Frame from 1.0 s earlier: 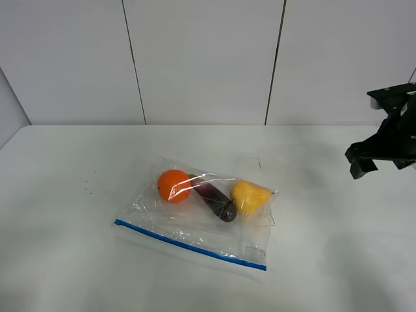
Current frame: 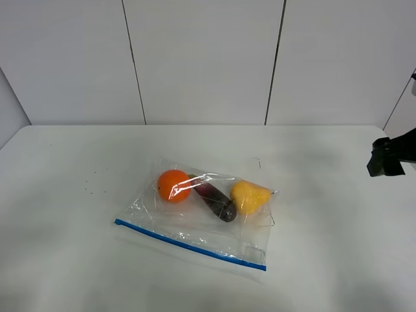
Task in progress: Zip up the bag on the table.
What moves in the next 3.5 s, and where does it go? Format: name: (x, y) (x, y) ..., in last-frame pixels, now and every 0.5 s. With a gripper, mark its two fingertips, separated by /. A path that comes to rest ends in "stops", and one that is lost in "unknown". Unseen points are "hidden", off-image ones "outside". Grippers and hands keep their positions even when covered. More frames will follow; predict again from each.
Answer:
right gripper: (371, 176)/(374, 175) (398, 185)/(400, 185) outside outside outside outside outside outside

